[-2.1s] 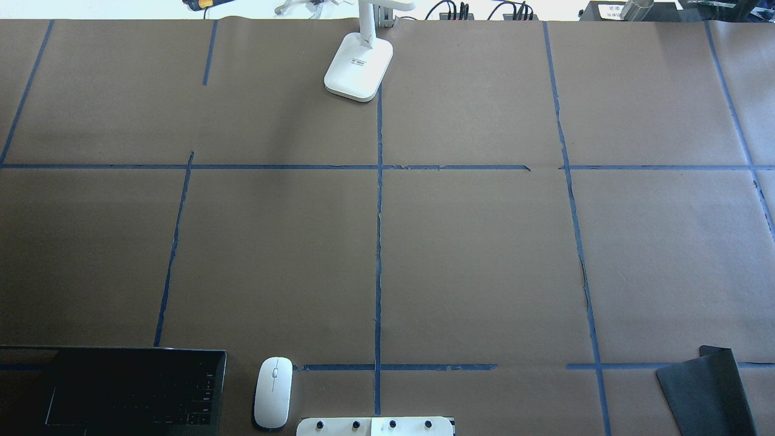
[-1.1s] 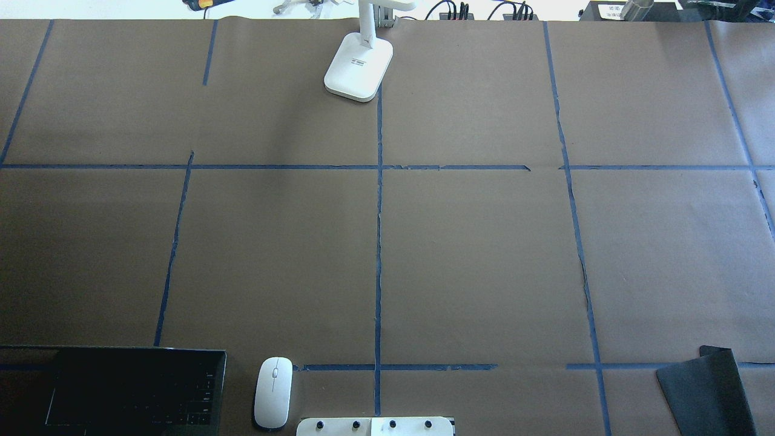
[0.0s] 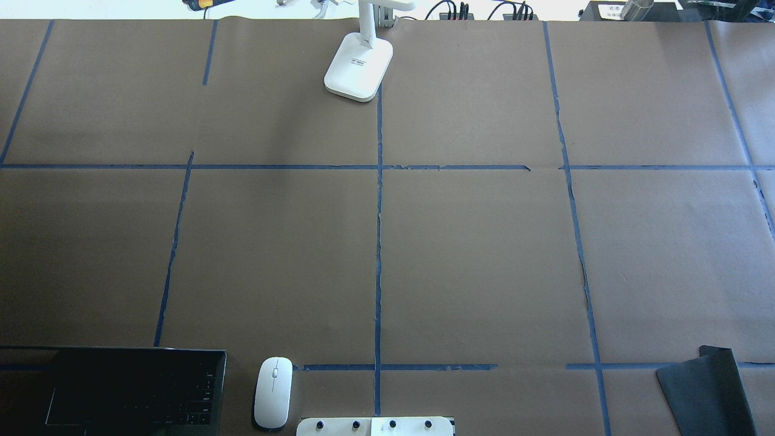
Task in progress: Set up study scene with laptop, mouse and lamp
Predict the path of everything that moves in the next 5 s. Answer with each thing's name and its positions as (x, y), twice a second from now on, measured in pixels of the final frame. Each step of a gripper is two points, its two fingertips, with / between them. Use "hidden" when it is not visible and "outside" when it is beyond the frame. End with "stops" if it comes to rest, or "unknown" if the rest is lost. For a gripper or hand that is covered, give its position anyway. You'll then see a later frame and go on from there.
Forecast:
grey laptop: (124, 392) (124, 392) (124, 392) (124, 392) (124, 392) (124, 392) (121, 395) (118, 370) (142, 321) (225, 256) (300, 216)
robot's left gripper: outside outside/(6, 272) outside/(57, 289) (42, 364)/(88, 305) (42, 377)/(78, 313) (62, 382)/(84, 333) (74, 354)/(76, 349) (56, 305)/(57, 302) (95, 245)/(96, 242) (198, 185)/(199, 182) (284, 145)/(285, 142)

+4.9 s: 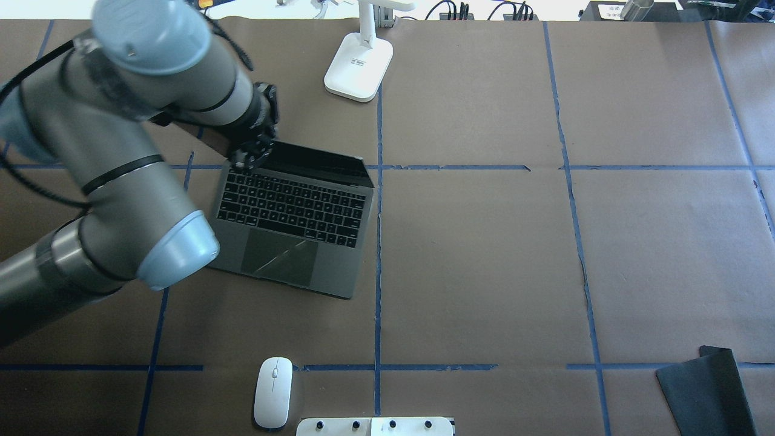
grey laptop: (291, 219) (362, 194) (365, 190) (364, 188) (362, 182) stops
robot's left gripper: (272, 150)/(273, 147) (352, 130)/(353, 127) (367, 126)/(367, 123) (364, 128)/(364, 125) (359, 121)/(359, 117) (360, 121)/(363, 84) (349, 133)/(355, 84) (336, 162)/(344, 110) (327, 218)/(349, 164) (313, 297)/(352, 253) (318, 331)/(362, 293)
robot's right gripper: outside outside outside outside outside outside outside outside (743, 272)/outside (736, 315)/outside (726, 348)/(765, 347)

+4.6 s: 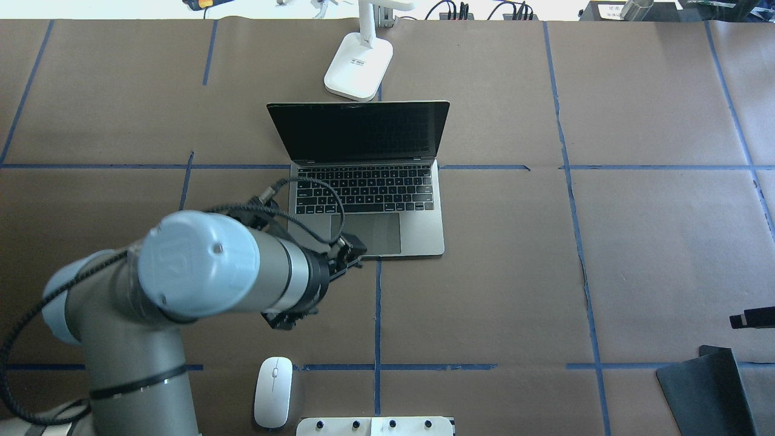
dark mouse pad: (707, 394) (707, 394) (707, 394) (707, 394) (707, 394) (690, 391) (639, 345) (576, 283) (514, 221) (495, 200) (493, 198)
robot's left gripper: (314, 307)/(354, 265) (318, 332)/(363, 294) (317, 338)/(363, 299) (316, 334)/(362, 294) (305, 336)/(351, 295) (300, 337)/(347, 295) (280, 345)/(328, 306) (266, 363)/(316, 329) (245, 379)/(302, 359) (228, 380)/(286, 373) (225, 410)/(284, 410)
robot's right gripper: (733, 321)/(774, 324) (725, 351)/(763, 351) (717, 363)/(754, 364) (716, 367)/(747, 369) (719, 369)/(748, 371) (718, 368)/(720, 368) (661, 329)/(662, 329) (589, 251)/(589, 251) (537, 186)/(537, 187) (519, 170)/(520, 170) (515, 153)/(538, 163)

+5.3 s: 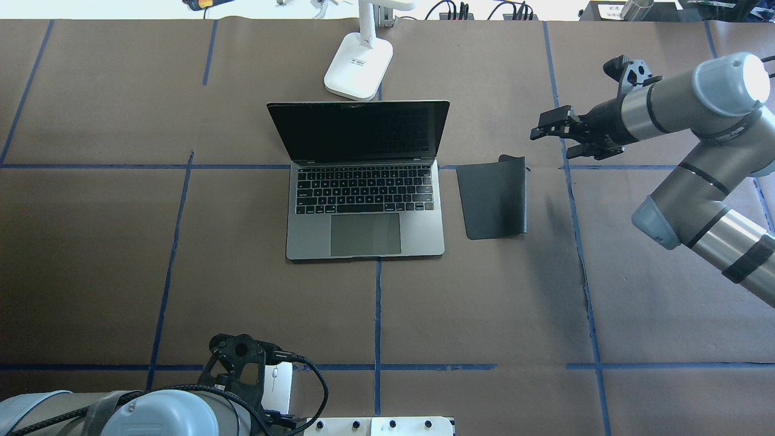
white computer mouse: (274, 392) (274, 392) (274, 392) (274, 392) (274, 392) (276, 388) (282, 377) (319, 330) (358, 294) (438, 245) (485, 213)
robot's left gripper: (230, 415)/(286, 426) (237, 402)/(290, 417) (255, 400)/(305, 405) (239, 400)/(290, 402) (238, 400)/(289, 402) (243, 400)/(290, 402) (257, 394)/(290, 395) (300, 339)/(334, 339) (364, 283)/(397, 283) (445, 237)/(476, 236) (469, 216)/(499, 215)
robot's right gripper: (532, 138)/(565, 155) (544, 133)/(577, 151) (544, 132)/(577, 150) (546, 135)/(579, 153) (547, 135)/(579, 153) (547, 135)/(580, 153) (549, 137)/(582, 155) (556, 139)/(588, 157) (573, 141)/(605, 160) (585, 140)/(617, 160) (588, 141)/(620, 161)

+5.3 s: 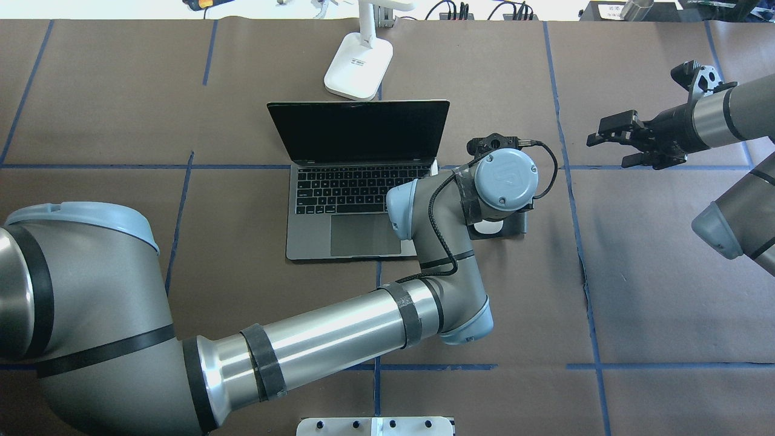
robot's left gripper: (473, 212)/(502, 211) (478, 207)/(508, 207) (486, 199)/(530, 198) (499, 195)/(549, 191) (456, 199)/(510, 194) (329, 188)/(381, 187) (170, 153)/(220, 164) outside/(44, 154) outside outside outside
robot's right gripper: (589, 143)/(622, 162) (590, 144)/(622, 164) (591, 145)/(624, 165) (594, 142)/(627, 162) (615, 130)/(647, 149) (667, 112)/(700, 130) (728, 109)/(765, 120) outside outside outside outside

